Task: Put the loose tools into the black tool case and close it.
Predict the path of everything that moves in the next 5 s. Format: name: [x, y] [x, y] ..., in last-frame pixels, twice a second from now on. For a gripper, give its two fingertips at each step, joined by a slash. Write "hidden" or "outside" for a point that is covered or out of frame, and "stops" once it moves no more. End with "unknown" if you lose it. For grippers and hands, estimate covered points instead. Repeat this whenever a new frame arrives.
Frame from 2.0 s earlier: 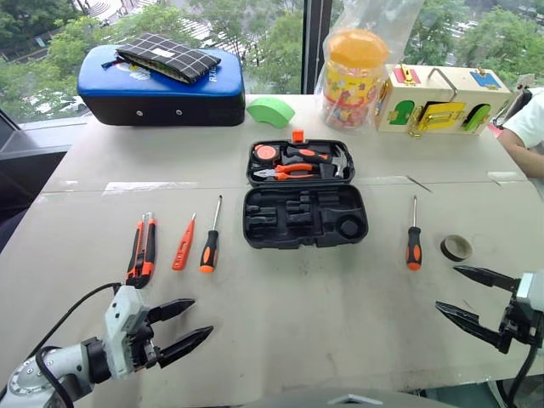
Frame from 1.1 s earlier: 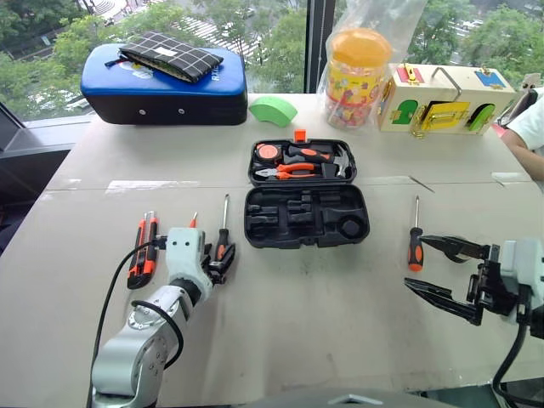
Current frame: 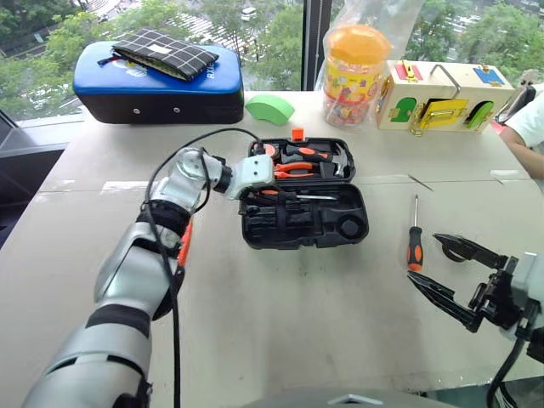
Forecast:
black tool case: [304, 194] [304, 191] [304, 191] [306, 192] [301, 192] [295, 193] [290, 193] stops
black and orange screwdriver: [291, 196] [290, 188] [288, 192] [294, 195] [289, 195] [282, 196] [276, 196] stops
black and orange screwdriver: [415, 238] [415, 238] [415, 238] [416, 240] [397, 217] [373, 190] [332, 171] [315, 189] [304, 201] [300, 201] [300, 202]
orange voltage tester pen: [184, 242] hidden [187, 241] hidden hidden hidden hidden hidden [171, 251] stops
orange and black utility knife: hidden hidden hidden [147, 249] [141, 252] [134, 256] [128, 258] [130, 257] [129, 258] stops
black tape roll: [456, 248] [456, 247] [456, 248] [458, 249] [453, 246] [448, 243] [443, 241] hidden hidden hidden hidden
left gripper: [278, 195]/[280, 201] [279, 186]/[280, 193] [282, 162]/[286, 172] [290, 189]/[291, 195] [283, 197]/[287, 211] [270, 205]/[278, 231] [237, 220]/[249, 253] [210, 237]/[227, 270] [194, 243]/[215, 276] [200, 244]/[221, 275] [157, 225]/[192, 235]
right gripper: [434, 235]/[407, 273] [439, 240]/[410, 276] [434, 233]/[405, 270] [432, 233]/[403, 270] [411, 216]/[390, 245] [384, 194]/[372, 214] [343, 175]/[338, 190] [329, 188]/[328, 199] [321, 189]/[324, 213] [294, 198]/[295, 203] [305, 186]/[303, 200]

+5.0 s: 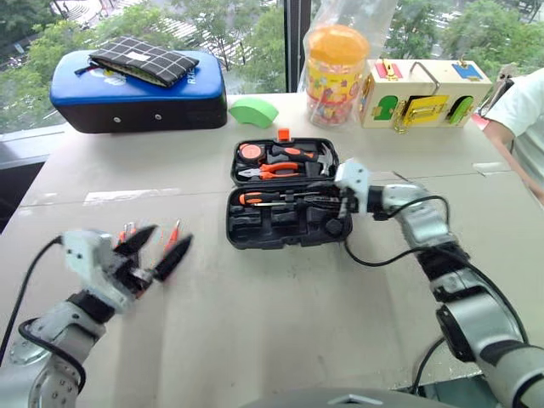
black tool case: [288, 194] [291, 193] [295, 193] [298, 193] [300, 192] [302, 191] [305, 190] [305, 190] [306, 190] [301, 190] [306, 190]
black and orange screwdriver: [275, 197] [278, 197] [282, 196] [285, 196] [287, 195] [290, 194] [292, 193] [293, 193] [293, 193] [287, 193] [293, 193]
black and orange screwdriver: [300, 202] [303, 203] [308, 203] [310, 203] [313, 202] [316, 201] [318, 201] [319, 201] [320, 201] [314, 201] [320, 201]
orange voltage tester pen: [168, 253] [171, 251] [175, 248] [182, 243] [220, 223] [270, 204] [271, 208] [272, 207] [273, 207] [269, 208] [275, 208]
orange and black utility knife: [126, 261] hidden hidden [136, 254] [142, 253] [150, 252] hidden hidden [152, 247] hidden [153, 247]
left gripper: [157, 225]/[192, 235] [138, 229]/[178, 228] [156, 229]/[194, 227] [178, 233]/[203, 231] [222, 219]/[227, 220] [275, 204]/[275, 210] [279, 203]/[278, 210] [287, 197]/[285, 203] [295, 191]/[293, 196] [267, 187]/[266, 192] [271, 196]/[271, 200]
right gripper: [305, 186]/[303, 200] [321, 187]/[316, 222] [333, 198]/[326, 244] [339, 204]/[333, 254] [352, 209]/[342, 259] [378, 212]/[363, 260] [397, 210]/[379, 257] [400, 207]/[380, 252] [402, 203]/[382, 248] [399, 205]/[378, 250] [396, 203]/[377, 249]

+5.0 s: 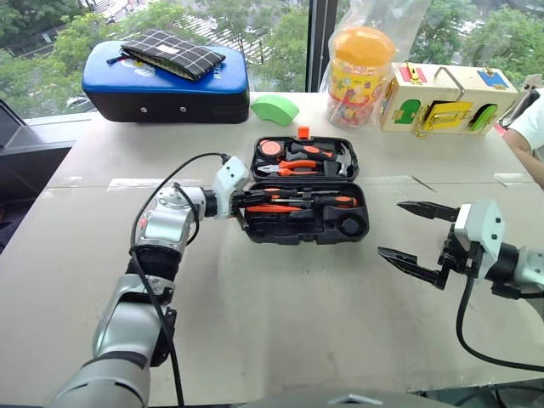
left gripper: [271, 196]/[271, 200] [260, 186]/[260, 191] [258, 194]/[258, 199] [263, 197]/[263, 202] [268, 195]/[267, 205] [274, 181]/[272, 199] [281, 178]/[281, 199] [280, 188]/[279, 205] [280, 198]/[278, 212] stops

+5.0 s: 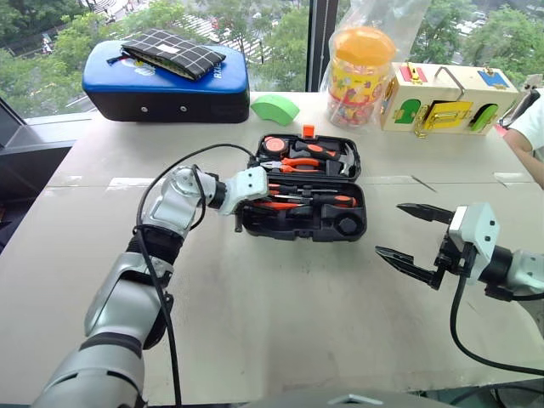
orange voltage tester pen: [277, 205] [287, 197] [286, 202] [280, 203] stops
orange and black utility knife: hidden hidden [154, 247] hidden hidden hidden hidden [148, 251] [156, 246] [177, 234] [274, 197]
left gripper: [280, 200]/[278, 212] [286, 195]/[285, 204] [287, 199]/[285, 209] [280, 186]/[277, 207] [279, 197]/[278, 202] [282, 199]/[281, 204] [277, 191]/[276, 196] [180, 181]/[199, 177] [143, 246]/[178, 239] [174, 232]/[186, 232] [269, 191]/[272, 210]
right gripper: [396, 206]/[375, 248] [396, 204]/[375, 247] [397, 212]/[376, 254] [397, 212]/[375, 254] [397, 210]/[376, 252] [398, 212]/[377, 254] [398, 213]/[377, 255] [391, 208]/[372, 252] [368, 197]/[359, 251] [372, 202]/[365, 257] [404, 220]/[391, 270]

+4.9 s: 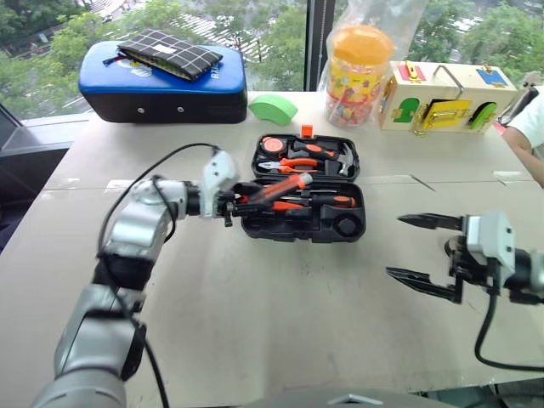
orange and black utility knife: [272, 192] [282, 217] [283, 224] [284, 224] [287, 226] [286, 225] [284, 225] [284, 225] stops
black tape roll: [459, 248] [459, 248] [459, 248] [460, 249] [461, 250] [459, 248] [453, 245] [393, 223] [349, 221] [344, 224] [340, 224]
left gripper: [266, 186]/[271, 206] [279, 208]/[276, 228] [280, 194]/[278, 216] [282, 209]/[281, 218] [288, 220]/[287, 224] [301, 226]/[298, 249] [309, 231]/[307, 260] [280, 236]/[285, 262] [251, 231]/[261, 253] [244, 211]/[258, 225] [247, 160]/[250, 164]
right gripper: [397, 218]/[386, 269] [430, 228]/[409, 275] [431, 229]/[409, 276] [426, 227]/[405, 273] [432, 230]/[407, 271] [446, 236]/[428, 257] [444, 239]/[435, 250] [384, 223]/[375, 234] [342, 218]/[336, 230] [336, 216]/[332, 228] [344, 155]/[344, 160]

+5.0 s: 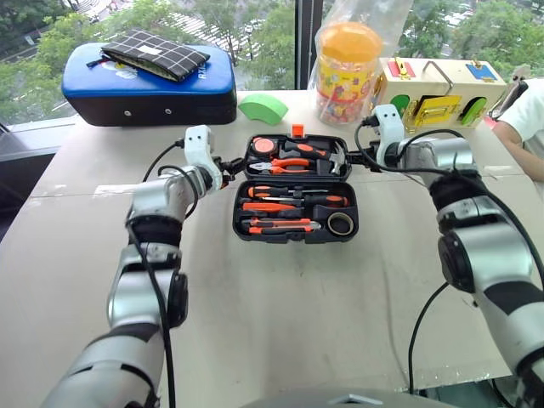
black tool case: [296, 189] [296, 189] [307, 227] [321, 230] [331, 255] [329, 274] [326, 273] [326, 268] [320, 209] [320, 205] [321, 226]
black and orange screwdriver: [284, 192] [284, 192] [292, 233] [303, 243] [310, 259] [313, 264] [311, 263] [312, 260] [306, 217] [304, 207] hidden
black and orange screwdriver: [309, 201] [309, 201] [323, 238] [333, 253] [341, 278] [341, 289] [339, 288] [339, 284] [331, 228] [329, 216] hidden
orange voltage tester pen: [270, 207] [270, 207] [284, 256] [290, 264] [291, 277] [290, 279] [288, 278] [289, 274] [291, 234] [292, 224] hidden
orange and black utility knife: [280, 226] [280, 226] [300, 278] [304, 289] [300, 306] [294, 309] [292, 309] [293, 306] [301, 257] [303, 245] hidden
black tape roll: [340, 224] [340, 224] [366, 261] [373, 283] [373, 322] [364, 340] [363, 339] [363, 333] [366, 258] [366, 242] hidden
left gripper: [247, 160]/[250, 164] [249, 161]/[251, 167] [246, 202]/[246, 207] [245, 205]/[249, 214] [225, 214]/[238, 235] [233, 217]/[248, 239] [273, 206]/[284, 217] [291, 198]/[293, 204] [268, 165]/[269, 171] [257, 174]/[259, 179] [216, 216]/[217, 223]
right gripper: [344, 155]/[344, 160] [343, 163]/[343, 168] [351, 185]/[351, 190] [382, 202]/[380, 207] [409, 236]/[402, 244] [428, 246]/[403, 264] [399, 242]/[389, 250] [395, 241]/[394, 245] [375, 176]/[375, 182] [383, 177]/[381, 183] [402, 249]/[401, 254]

